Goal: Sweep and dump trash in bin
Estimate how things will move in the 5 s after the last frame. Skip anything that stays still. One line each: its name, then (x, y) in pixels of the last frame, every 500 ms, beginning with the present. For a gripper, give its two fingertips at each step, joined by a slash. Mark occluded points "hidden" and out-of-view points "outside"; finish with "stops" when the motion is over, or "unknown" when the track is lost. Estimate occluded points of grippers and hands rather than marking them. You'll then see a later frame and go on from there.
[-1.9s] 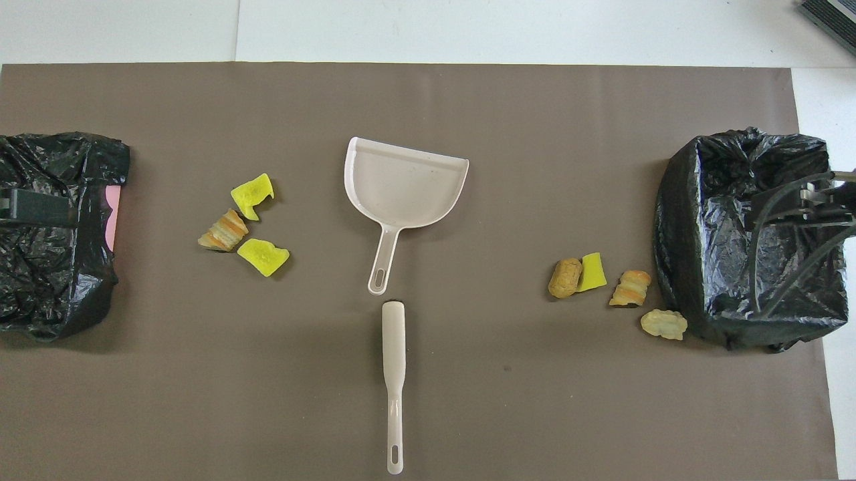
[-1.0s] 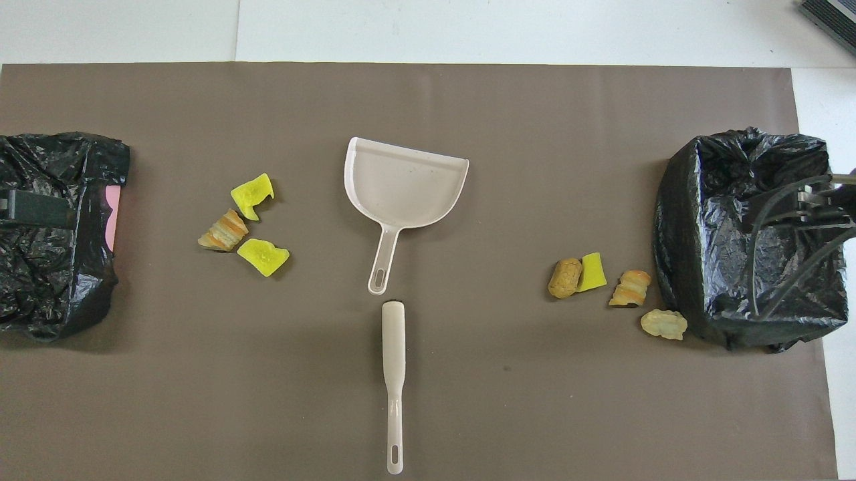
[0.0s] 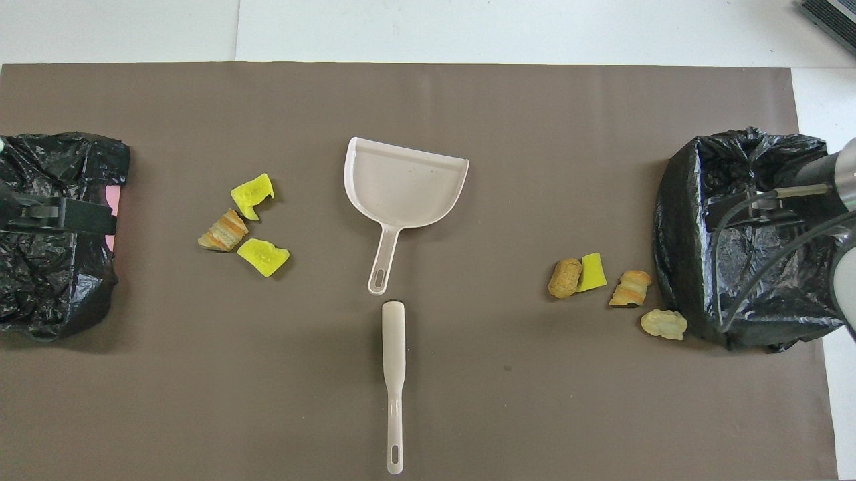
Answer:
beige dustpan: (404, 195) (404, 195) (404, 195) (404, 195) (404, 195) (404, 195) (404, 195) (404, 194) (404, 192) (410, 175) (446, 164)
beige hand brush: (393, 382) (393, 382) (393, 382) (393, 382) (393, 382) (393, 382) (393, 382) (392, 383) (380, 394) (343, 411) (289, 401)
robot's left gripper: (121, 230)/(39, 226) (162, 269)/(86, 267) (328, 353)/(263, 349) (387, 397)/(330, 393) (413, 427)/(361, 423) (416, 432)/(365, 428) (400, 429)/(382, 427) (394, 429)/(380, 427) (377, 446)/(363, 443) (332, 464)/(317, 459) (247, 442)/(231, 440)
robot's right gripper: (764, 216)/(694, 222) (673, 201)/(611, 215) (569, 199)/(514, 215) (495, 231)/(443, 238) (447, 254)/(397, 250) (417, 262)/(369, 253) (402, 256)/(383, 253) (403, 253)/(387, 251) (402, 252)/(385, 249) (408, 237)/(391, 235) (468, 227)/(450, 227)

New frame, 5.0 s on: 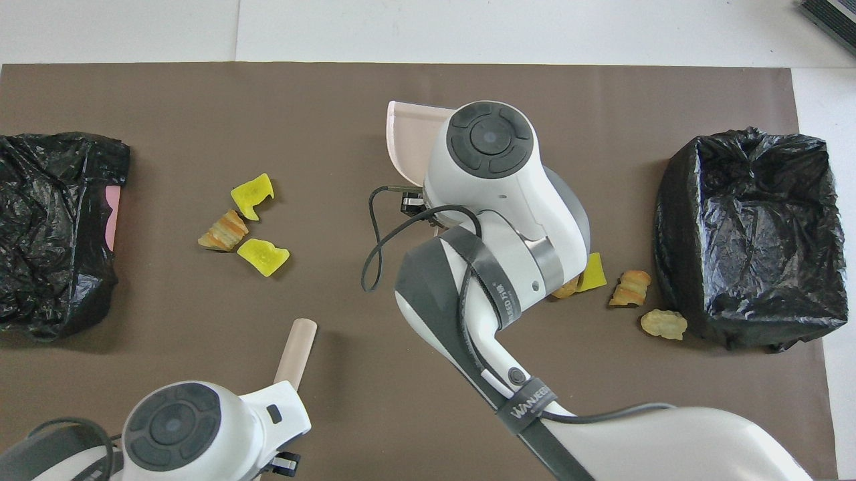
beige dustpan: (449, 163) (438, 186) (452, 224) (467, 254) (477, 274) (473, 279) (464, 286) (460, 289) stops
beige hand brush: (284, 400) (167, 289) (148, 255) (198, 259) (235, 263) (304, 282) (324, 274) (222, 209) (240, 190) (295, 235) (340, 284)
notched yellow sponge piece: (251, 195) (251, 195) (251, 195) (252, 193) (261, 182) (276, 179) (276, 179) (276, 179) (283, 182) (338, 206) (388, 233)
wedge-shaped yellow sponge piece: (263, 257) (263, 257) (263, 257) (264, 257) (279, 259) (332, 283) (361, 295) (361, 295) (361, 295) (361, 296) (366, 309)
striped bread chunk: (223, 232) (223, 232) (224, 232) (232, 231) (263, 225) (332, 239) (368, 250) (368, 250) (368, 250) (369, 251) (394, 269)
robot's left gripper: (240, 436)/(224, 435) (162, 332)/(146, 334) (149, 299)/(134, 300) (207, 300)/(192, 303) (243, 304)/(229, 306) (314, 326)/(300, 327) (328, 319)/(314, 319) (215, 253)/(200, 250) (226, 229)/(213, 225) (286, 281)/(273, 276) (347, 337)/(335, 332)
robot's right gripper: (470, 228)/(452, 229) (493, 237)/(478, 247) (524, 250)/(516, 265) (533, 269)/(527, 285) (538, 271)/(536, 288) (531, 272)/(530, 289) (522, 280)/(522, 297) (520, 282)/(520, 299) (522, 286)/(522, 303) stops

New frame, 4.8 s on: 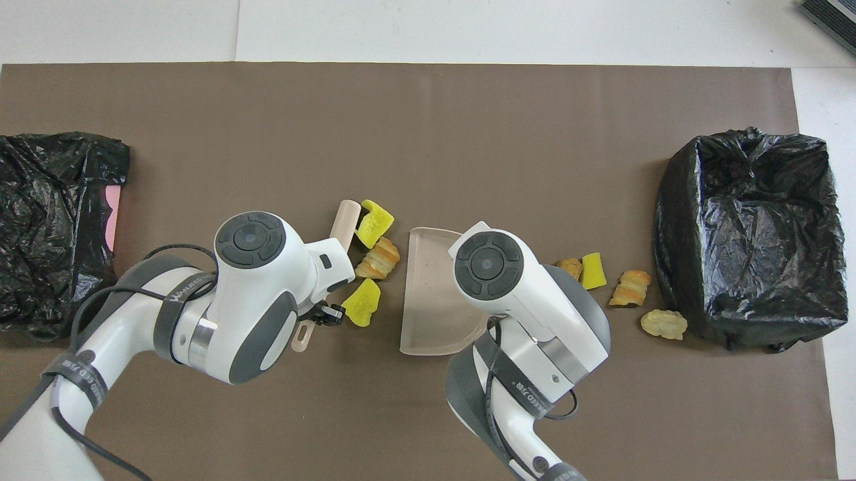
beige dustpan: (457, 293) (457, 294) (457, 294) (457, 294) (456, 294) (455, 288) (452, 269) (454, 252) (492, 242) (567, 236) (690, 246)
beige hand brush: (328, 273) (362, 305) (314, 343) (333, 393) (367, 391) (377, 358) (344, 340) (323, 356) (361, 381) (408, 400) (412, 402)
notched yellow sponge piece: (374, 223) (413, 250) (420, 256) (419, 255) (417, 254) (416, 245) (418, 222) (422, 204) (457, 194) (524, 187) (643, 197)
wedge-shaped yellow sponge piece: (361, 303) (375, 318) (380, 323) (380, 323) (399, 319) (416, 307) (421, 284) (423, 267) (462, 259) (537, 254) (664, 262)
striped bread chunk: (379, 259) (424, 287) (439, 298) (439, 298) (440, 299) (449, 296) (455, 279) (459, 262) (498, 253) (573, 245) (698, 249)
robot's left gripper: (322, 319)/(309, 315) (373, 358)/(360, 353) (309, 382)/(293, 383) (335, 453)/(319, 456) (384, 430)/(370, 431) (391, 389)/(377, 388) (328, 375)/(312, 374) (357, 438)/(340, 439) (416, 449)/(402, 450) (424, 452)/(409, 453) (425, 401)/(375, 411)
robot's right gripper: (523, 291)/(523, 308) (524, 292)/(523, 309) (525, 294)/(524, 311) (525, 295)/(524, 312) (522, 294)/(520, 311) (518, 289)/(516, 305) (517, 277)/(515, 294) (546, 247)/(544, 264) (601, 230)/(602, 247) (713, 218)/(718, 237) outside

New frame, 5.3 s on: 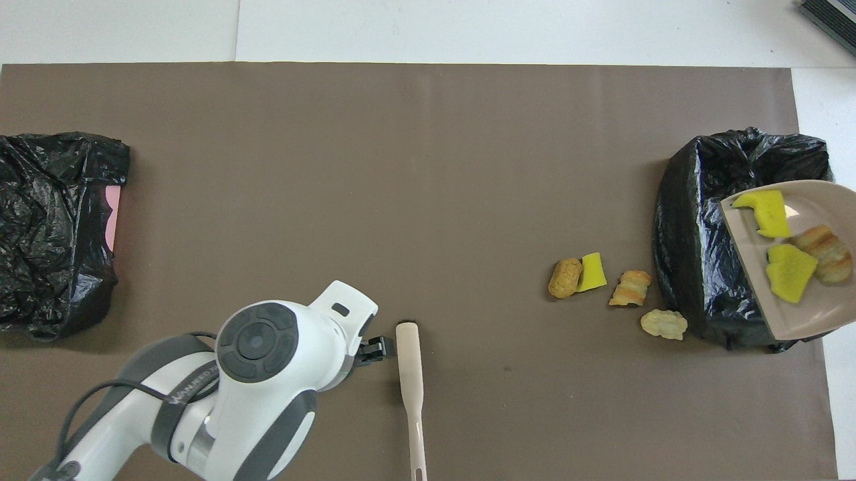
beige dustpan: (807, 258) (837, 233) (830, 219) (821, 235) (817, 249) (803, 233) (768, 216) (728, 195) (667, 182) (590, 186) (534, 192)
notched yellow sponge piece: (765, 211) (789, 189) (761, 187) (742, 200) (740, 192) hidden hidden hidden (741, 194) hidden (741, 194)
wedge-shaped yellow sponge piece: (790, 271) (809, 250) (754, 246) (737, 252) (738, 257) (738, 255) hidden (738, 255) hidden hidden (738, 255)
striped bread chunk: (825, 254) (842, 229) (794, 231) (761, 265) (734, 299) (726, 297) (726, 297) (726, 297) hidden hidden hidden
robot's left gripper: (376, 350)/(322, 363) (279, 305)/(223, 316) (189, 282)/(127, 288) (139, 262)/(62, 265) (123, 250)/(37, 249) (93, 257)/(11, 260) (98, 257)/(18, 259) (83, 263)/(3, 268) (138, 270)/(59, 265) (123, 259)/(44, 256) (81, 250)/(2, 249)
robot's right gripper: outside outside outside outside outside outside outside (835, 235)/(824, 253) (742, 246)/(724, 256) (604, 263)/(585, 267) (488, 263)/(471, 263)

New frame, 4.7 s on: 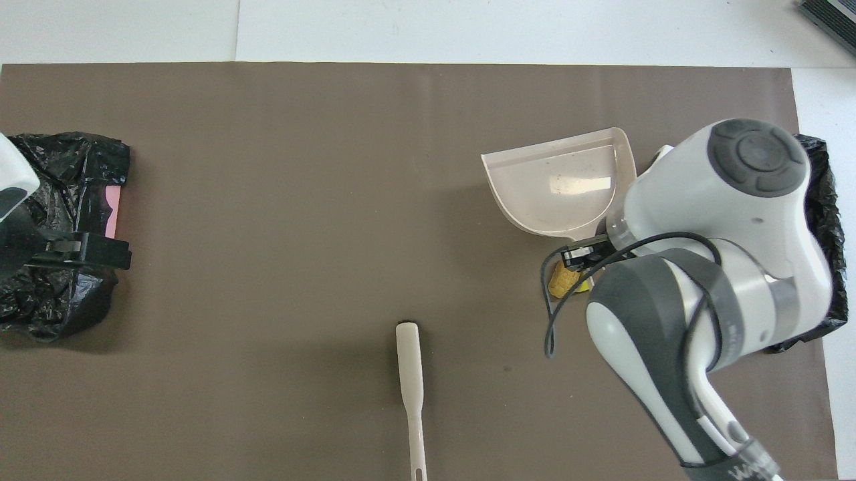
beige dustpan: (563, 191) (514, 192) (434, 192) (415, 192) stops
beige hand brush: (412, 402) (412, 402) (412, 402) (412, 402) (412, 402) (412, 402) (412, 402) (412, 402) (420, 401) (442, 402) (500, 404)
robot's left gripper: (107, 254)/(28, 252) (81, 250)/(2, 249) (82, 250)/(3, 249) (83, 250)/(4, 249) (102, 246)/(26, 244) (236, 204)/(171, 198) (365, 199)/(310, 195) (420, 229)/(369, 223) (420, 236)/(371, 230) (427, 243)/(378, 236) (429, 249)/(382, 243)
robot's right gripper: (557, 263)/(539, 265) (460, 254)/(443, 253) (424, 247)/(408, 246) (433, 254)/(384, 253) (428, 339)/(373, 342) (439, 432)/(386, 438) (450, 463)/(397, 465) (446, 453)/(397, 456) (435, 443)/(414, 444) (450, 440)/(435, 440) (520, 448)/(504, 445)

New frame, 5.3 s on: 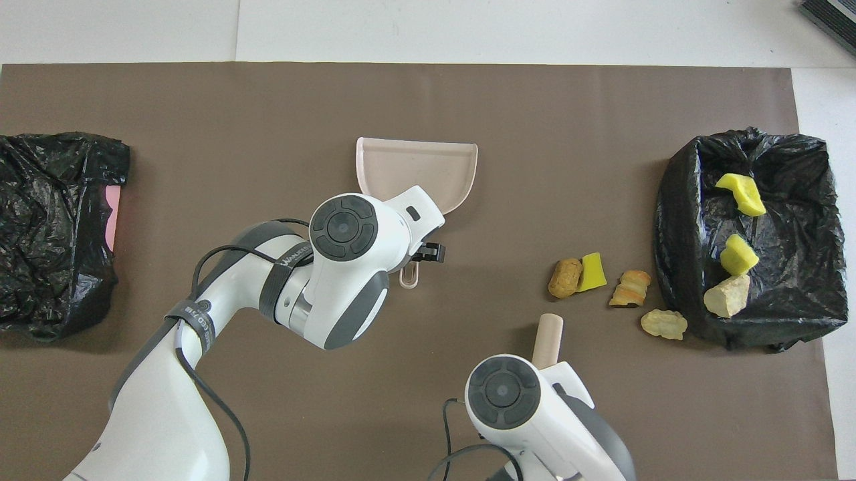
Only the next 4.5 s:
beige dustpan: (415, 192) (422, 192) (407, 212) (403, 247) (397, 273) (394, 286) stops
beige hand brush: (535, 395) (631, 387) (664, 390) (657, 386) (631, 358) (619, 333) (619, 311) (619, 289) (572, 295) (510, 305)
brown oval nugget: (564, 278) (564, 278) (564, 278) (564, 278) (562, 278) (562, 278) (562, 278) (562, 278) (522, 286) (462, 299)
small yellow sponge piece: (591, 273) (591, 273) (591, 273) (588, 269) (570, 251) (559, 242) (555, 240) (550, 238) (513, 240) (457, 244)
orange croissant piece: (631, 287) (631, 287) (631, 287) (627, 284) (605, 263) (593, 251) (589, 246) (585, 241) (541, 239) (485, 243)
pale pastry piece: (663, 323) hidden (661, 322) (645, 314) (615, 297) (600, 288) (597, 284) (594, 280) (549, 288) (488, 299)
robot's left gripper: (421, 252)/(392, 248) (404, 254)/(390, 249) (353, 261)/(342, 248) (329, 270)/(325, 254) (319, 291)/(319, 274) (317, 302)/(317, 285) stops
robot's right gripper: (576, 429)/(561, 421) (630, 434)/(614, 425) (670, 456)/(654, 448) (661, 428)/(646, 422) (635, 399)/(620, 395) (621, 365)/(606, 361) (649, 329)/(633, 327) (632, 323)/(617, 323) (580, 335)/(566, 336) (506, 348)/(493, 348)

